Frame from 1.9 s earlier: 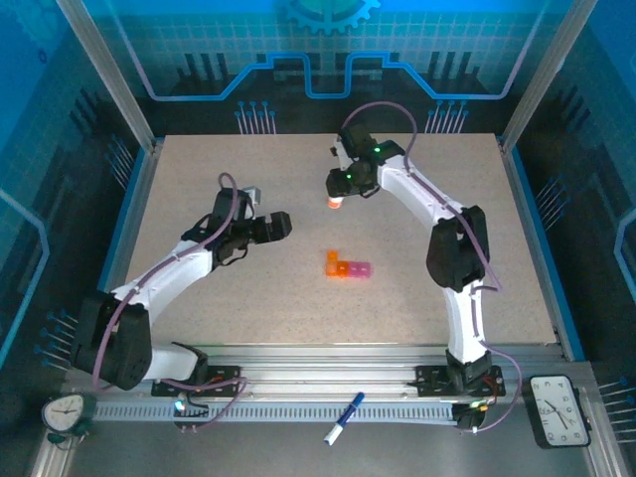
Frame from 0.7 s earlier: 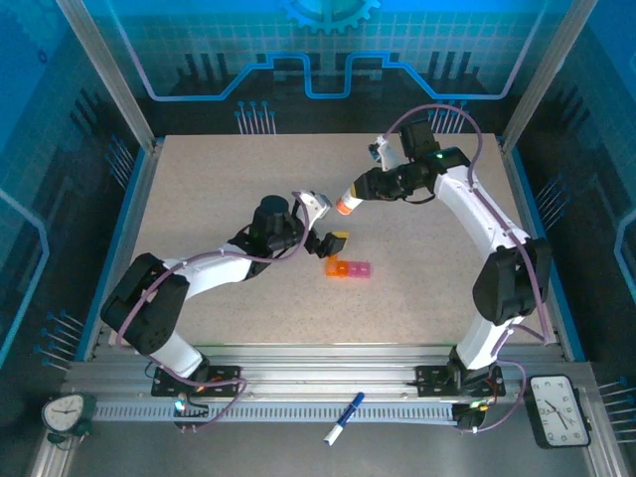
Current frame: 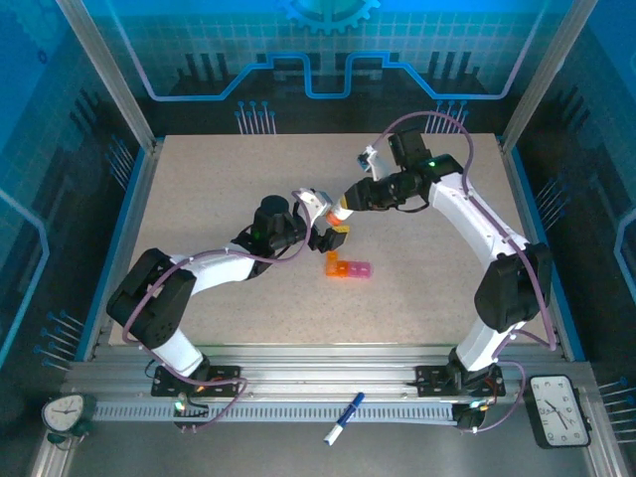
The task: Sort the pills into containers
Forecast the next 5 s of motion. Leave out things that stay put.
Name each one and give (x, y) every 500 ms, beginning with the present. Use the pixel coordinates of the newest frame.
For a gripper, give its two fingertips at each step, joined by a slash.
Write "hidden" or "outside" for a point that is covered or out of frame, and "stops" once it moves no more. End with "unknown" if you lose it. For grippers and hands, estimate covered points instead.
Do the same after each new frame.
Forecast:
white pill bottle with orange label: (339, 212) (337, 213) (335, 214) (334, 214) (332, 210) (332, 207) (333, 209) (332, 210) (328, 203) stops
robot's left gripper: (328, 205)/(347, 228) (330, 207)/(345, 226) (331, 209)/(344, 225) (334, 213)/(342, 224) (330, 214)/(339, 223) (331, 211)/(340, 220) (332, 213)/(341, 222) (332, 214)/(341, 223) (328, 206)/(336, 214) stops
robot's right gripper: (344, 205)/(353, 206) (342, 207)/(350, 207) (339, 208)/(347, 208) (338, 207)/(347, 207) (341, 200)/(358, 203) (351, 189)/(369, 198) (334, 190)/(351, 198) (334, 192)/(343, 195) (340, 189)/(351, 190) (345, 180)/(361, 190) (329, 182)/(345, 190)

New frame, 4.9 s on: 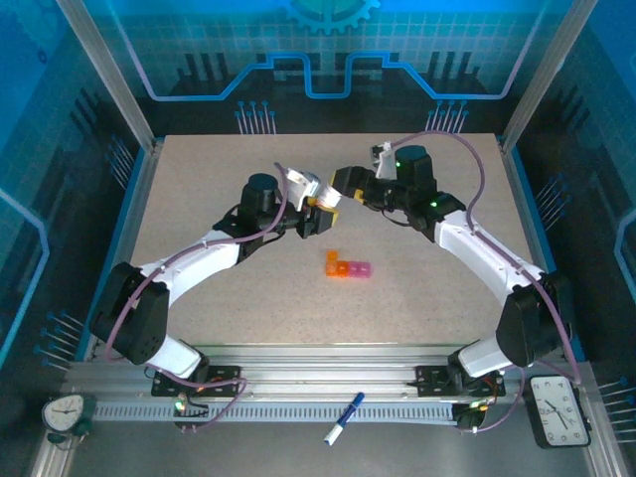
white bottle cap: (334, 191) (336, 192) (345, 189) (377, 279) (442, 319) (448, 320) (453, 322) (454, 322) (454, 322) (445, 305) (433, 283)
robot's left gripper: (327, 205)/(336, 214) (329, 207)/(338, 216) (333, 206)/(341, 214) (328, 208)/(337, 216) (324, 210)/(333, 218) (322, 210)/(332, 218) (321, 209)/(331, 217) (326, 213)/(336, 220) (327, 213)/(337, 221) (329, 215)/(339, 223) (330, 218)/(340, 226)
robot's right gripper: (331, 181)/(348, 190) (328, 185)/(338, 190) (339, 180)/(344, 180) (361, 180)/(368, 185) (371, 215)/(383, 221) (378, 219)/(393, 227) (402, 245)/(424, 256) (424, 294)/(447, 308) (429, 307)/(452, 321) (428, 304)/(451, 318) (420, 285)/(440, 297)

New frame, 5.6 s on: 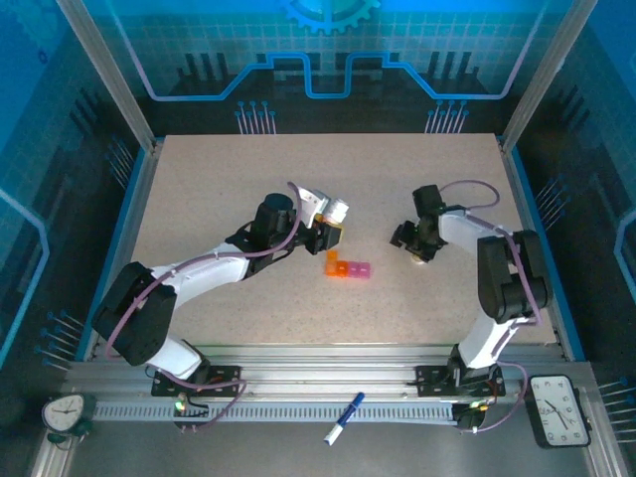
white pill bottle with orange label: (334, 215) (331, 212) (327, 209) (324, 205) (322, 202) (321, 202) (321, 201) (321, 201) (320, 204) stops
white bottle cap: (418, 257) (402, 242) (385, 227) (364, 212) (355, 219) (359, 228) stops
robot's left gripper: (332, 222)/(341, 230) (330, 222)/(340, 230) (328, 222)/(338, 230) (321, 212)/(333, 220) (319, 208)/(331, 217) (318, 208)/(330, 216) (318, 208)/(330, 216) (318, 208)/(330, 217) (317, 212)/(328, 221) stops
robot's right gripper: (397, 245)/(414, 254) (399, 246)/(409, 248) (398, 244)/(399, 244) (360, 207)/(361, 208) (353, 214)/(353, 215) (357, 220)/(358, 224) (360, 218)/(363, 227) (364, 220)/(369, 230) (367, 217)/(377, 231) (357, 209)/(373, 220) (353, 220)/(371, 229)

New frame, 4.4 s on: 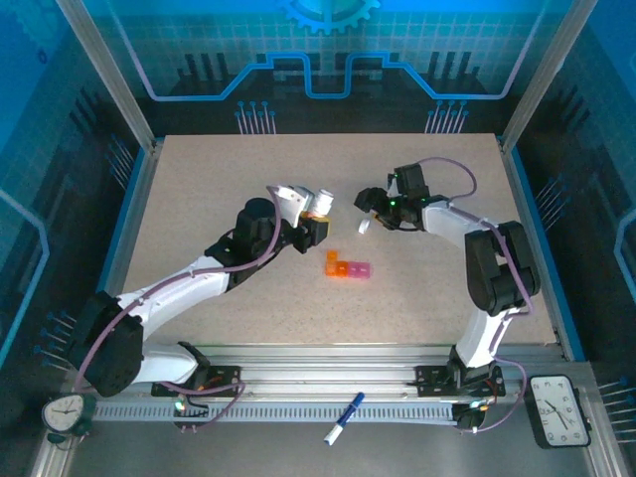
white pill bottle with orange label: (320, 207) (319, 208) (319, 209) (319, 209) (319, 209) (314, 213) (311, 219) (311, 221) (310, 223) (310, 237) (309, 254)
robot's left gripper: (317, 213)/(328, 221) (316, 214)/(328, 222) (316, 215)/(327, 223) (316, 215)/(327, 223) (316, 215)/(327, 223) (312, 219)/(323, 227) (309, 226)/(321, 234) (308, 227)/(320, 235) (307, 229)/(319, 237) (305, 244)/(316, 251) (304, 261)/(315, 268)
robot's right gripper: (357, 204)/(373, 216) (353, 219)/(371, 229) (356, 225)/(369, 231) (364, 226)/(370, 231) (369, 223)/(381, 235) (381, 237)/(395, 250) (372, 256)/(386, 268) (354, 265)/(369, 277) (353, 265)/(368, 276) (359, 257)/(377, 262) (356, 253)/(378, 250)

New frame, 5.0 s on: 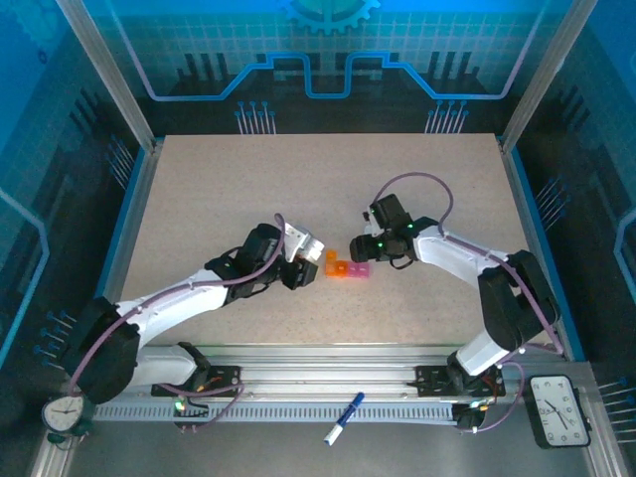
white pill bottle with orange label: (309, 254) (316, 263) stops
robot's left gripper: (304, 262)/(316, 269) (310, 270)/(320, 278) (310, 274)/(321, 281) (310, 278)/(321, 285) (311, 279)/(323, 286) (310, 279)/(322, 286) (308, 278)/(320, 286) (306, 281)/(318, 289) (308, 278)/(319, 286) stops
robot's right gripper: (356, 253)/(377, 250) (359, 263)/(380, 258) stops

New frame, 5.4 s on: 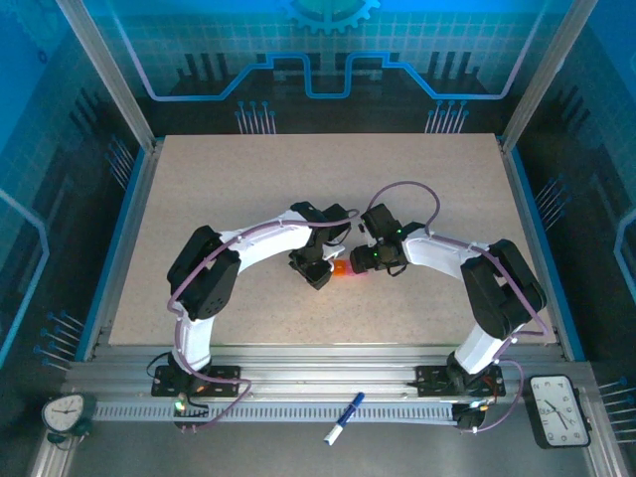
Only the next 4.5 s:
white pill bottle with orange label: (318, 263) (318, 263) (318, 264) (318, 263) (319, 264) (317, 267) (317, 273) (316, 273) (315, 262) (312, 236)
robot's left gripper: (305, 275)/(315, 285) (305, 273)/(315, 283) (305, 272)/(314, 282) (304, 270)/(314, 281) (304, 272)/(314, 283) (303, 276)/(313, 287) (303, 281)/(313, 291) (304, 280)/(314, 289) (307, 271)/(318, 279) (305, 242)/(317, 251)
robot's right gripper: (358, 265)/(380, 260) (358, 265)/(380, 260) (358, 264)/(380, 260) (358, 265)/(379, 260) (357, 264)/(378, 259) (357, 264)/(378, 260) (356, 264)/(377, 260) (356, 264)/(377, 260) (357, 264)/(378, 261) (361, 242)/(384, 240)

